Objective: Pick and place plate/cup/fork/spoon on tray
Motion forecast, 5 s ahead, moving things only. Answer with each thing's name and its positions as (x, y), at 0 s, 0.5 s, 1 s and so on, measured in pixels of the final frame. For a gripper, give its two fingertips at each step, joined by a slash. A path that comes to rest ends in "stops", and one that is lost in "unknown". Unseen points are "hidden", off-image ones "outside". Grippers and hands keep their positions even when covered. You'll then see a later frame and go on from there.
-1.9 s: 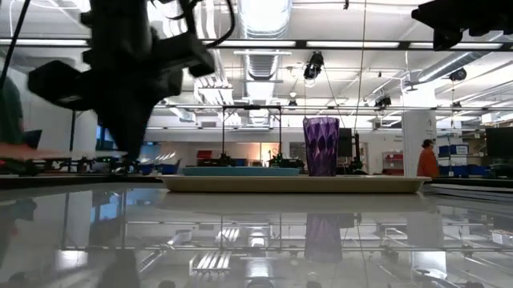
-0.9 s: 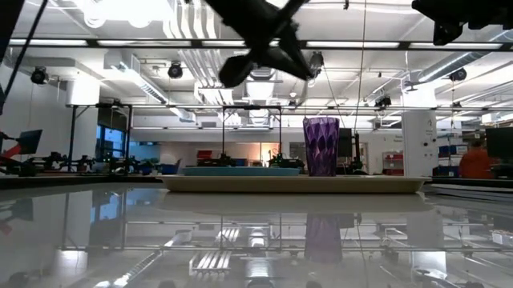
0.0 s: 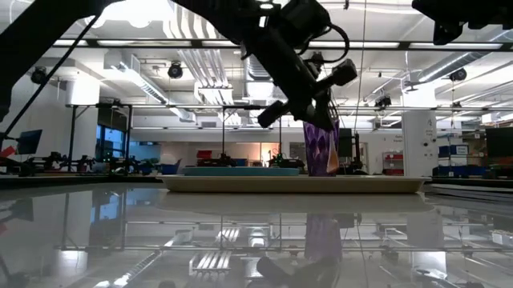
fork with orange handle: (333, 144) (328, 155) hidden hidden hidden hidden hidden hidden hidden hidden hidden
robot's left gripper: (327, 128)/(327, 128) (321, 139)/(322, 139) (318, 142)/(319, 141) (331, 100)/(333, 99) (293, 26)/(294, 25) (240, 11)/(241, 10) (222, 18)/(223, 18) (206, 13)/(207, 13) (197, 16)/(197, 16) stops
robot's right gripper: (417, 18)/(414, 20) (417, 19)/(414, 21) (417, 20)/(414, 22) (410, 28)/(409, 30) (394, 53)/(394, 53) (366, 77)/(366, 77) (334, 129)/(334, 129) (330, 174)/(330, 174) (323, 181)/(323, 181) (321, 189)/(321, 189) (316, 180)/(316, 180)

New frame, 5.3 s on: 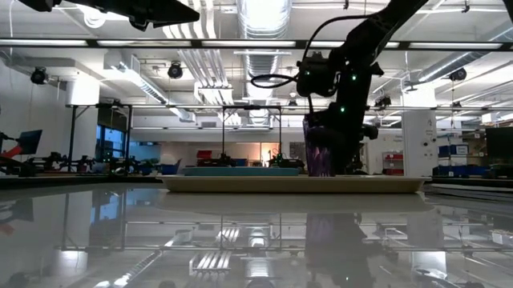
robot's right gripper: (328, 179)/(328, 179) (314, 184)/(314, 184) (320, 177)/(320, 177) (321, 187)/(321, 187) (316, 186)/(316, 186) (335, 179)/(335, 179) (311, 171)/(311, 171) (323, 188)/(323, 188) (323, 180)/(323, 180) (342, 174)/(342, 174) (342, 187)/(342, 187)

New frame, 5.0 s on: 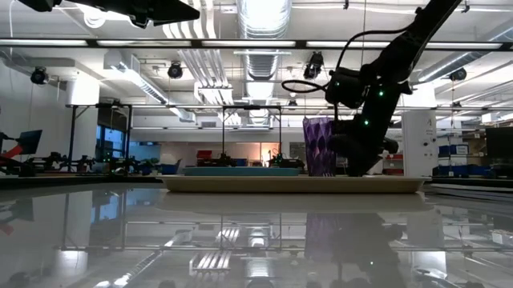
robot's left gripper: (197, 15)/(197, 14) (197, 15)/(197, 14) (197, 15)/(197, 14) (197, 15)/(197, 14) (197, 15)/(197, 14) (197, 15)/(197, 14) (195, 21)/(196, 21) (150, 45)/(149, 45) (125, 52)/(124, 51) (121, 50)/(120, 49) (129, 63)/(128, 62)
robot's right gripper: (342, 187)/(342, 187) (343, 189)/(343, 189) (346, 191)/(346, 191) (343, 190)/(343, 190) (344, 190)/(344, 190) (344, 187)/(344, 187) (338, 154)/(338, 154) (349, 79)/(349, 79) (392, 60)/(392, 60) (408, 53)/(408, 53) (409, 69)/(409, 69)

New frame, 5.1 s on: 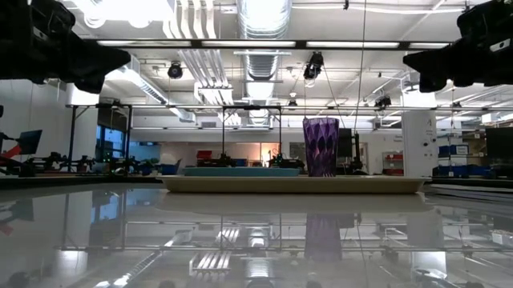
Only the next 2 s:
robot's left gripper: (129, 64)/(128, 64) (130, 68)/(129, 67) (130, 71)/(129, 70) (131, 76)/(130, 75) (131, 80)/(130, 79)

